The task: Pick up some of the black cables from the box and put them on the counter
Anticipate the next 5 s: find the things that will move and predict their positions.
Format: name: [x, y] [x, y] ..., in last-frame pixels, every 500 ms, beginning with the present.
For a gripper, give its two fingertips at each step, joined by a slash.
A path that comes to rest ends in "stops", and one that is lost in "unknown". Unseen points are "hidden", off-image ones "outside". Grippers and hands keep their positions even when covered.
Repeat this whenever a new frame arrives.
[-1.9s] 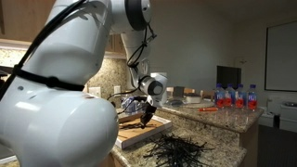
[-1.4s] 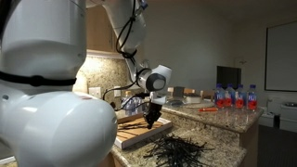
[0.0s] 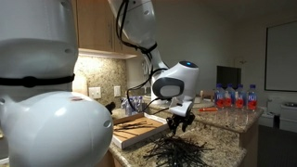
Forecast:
thin black cables: [134, 124] [134, 124] [134, 124] [134, 124] [134, 124] [134, 124] [136, 124] [138, 124] [139, 122] [140, 120] [145, 116]
gripper: [175, 133]/[183, 131] [152, 124]/[163, 118] [150, 114]/[155, 107] [139, 118]/[141, 113] [137, 125]/[136, 123] [137, 126]/[135, 124] [137, 126]/[136, 124] [138, 125]/[138, 124] [138, 124]/[138, 124] [137, 123]/[137, 123] [143, 117]/[143, 117]

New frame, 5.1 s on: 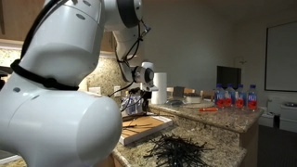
thin black cables: [147, 116] [155, 120] [163, 129] [176, 134] [182, 137] [179, 144] stops
gripper: [145, 116]/[145, 116] [152, 120]/[152, 120] [159, 129]/[160, 129] [174, 134]/[174, 134] [181, 132]/[181, 132] [179, 135]/[185, 133] [170, 128]/[179, 121] [154, 115]/[159, 107] [141, 110]/[144, 105] [136, 108]/[138, 108] [138, 103]/[136, 104]

